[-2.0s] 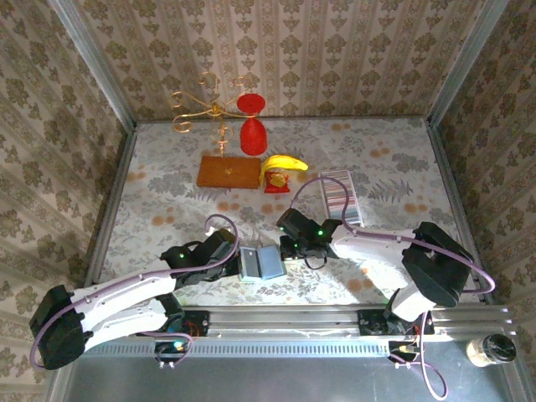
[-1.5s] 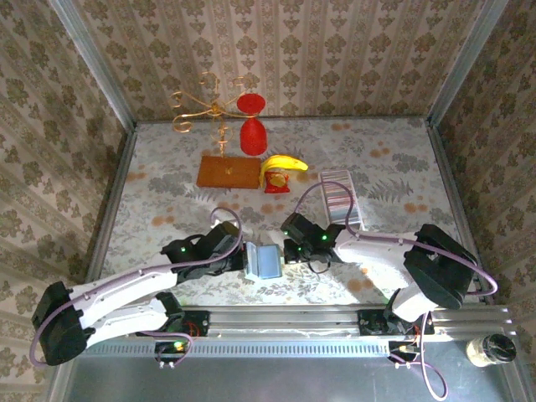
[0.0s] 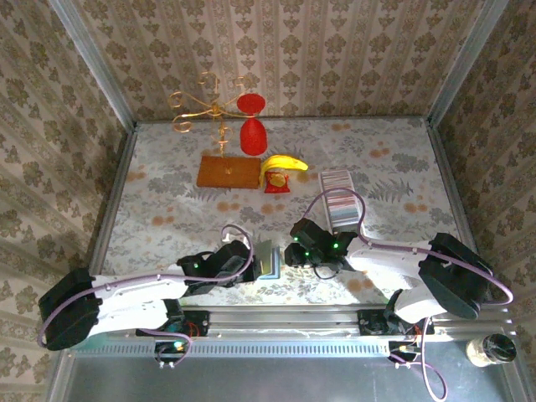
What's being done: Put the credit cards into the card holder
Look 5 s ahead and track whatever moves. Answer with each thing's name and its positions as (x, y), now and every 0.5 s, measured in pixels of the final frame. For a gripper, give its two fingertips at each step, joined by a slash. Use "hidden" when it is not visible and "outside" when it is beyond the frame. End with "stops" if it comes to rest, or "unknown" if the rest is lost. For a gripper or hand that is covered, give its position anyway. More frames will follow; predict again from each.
robot's left gripper: (259, 266)/(260, 265) (260, 269)/(261, 269) (262, 269)/(263, 269) (262, 269)/(263, 269) (262, 269)/(262, 269) (262, 269)/(262, 269) (262, 269)/(262, 269) (262, 269)/(262, 269) (261, 269)/(262, 269) (256, 269)/(256, 269) (230, 254)/(233, 253)
robot's right gripper: (289, 258)/(297, 258) (290, 258)/(296, 258) (287, 255)/(294, 255) (280, 254)/(291, 254) (280, 256)/(286, 255) (283, 255)/(283, 255) (275, 258)/(275, 258) (272, 259)/(272, 259) stops

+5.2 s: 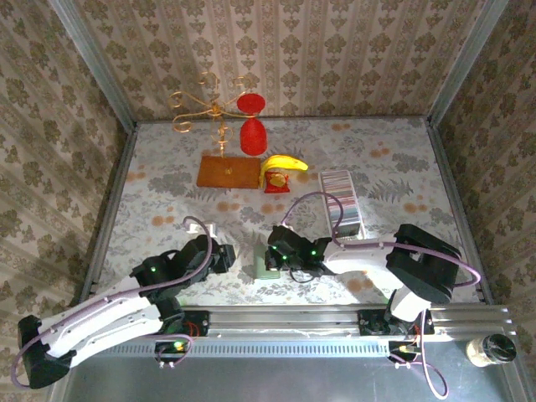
robot's left gripper: (222, 250)/(231, 249) (198, 228)/(228, 223) (233, 240)/(241, 239) (256, 249)/(258, 249) (261, 247)/(262, 246) (264, 249)/(265, 249) stops
robot's right gripper: (270, 259)/(270, 259) (258, 231)/(276, 231) (280, 247)/(299, 245) (271, 255)/(285, 253) (273, 256)/(282, 254) (276, 254)/(279, 253) (276, 254)/(276, 254) (275, 255)/(275, 255) stops

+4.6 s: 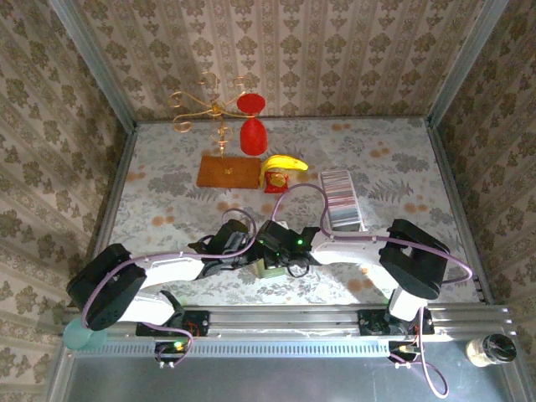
robot's left gripper: (263, 250)/(263, 250) (263, 251)/(263, 251) (263, 251)/(263, 251) (264, 252)/(264, 252) (264, 252)/(264, 252) (263, 252)/(264, 252) (263, 252)/(263, 252) (245, 242)/(251, 240) (199, 219)/(228, 212) (154, 209)/(185, 199) (144, 209)/(174, 201)
robot's right gripper: (272, 258)/(272, 258) (273, 257)/(273, 257) (273, 256)/(273, 256) (276, 253)/(276, 253) (276, 253)/(276, 253) (276, 253)/(276, 253) (275, 251)/(275, 251) (279, 255)/(280, 255) (271, 216)/(298, 216) (359, 189)/(393, 189) (369, 196)/(399, 198)

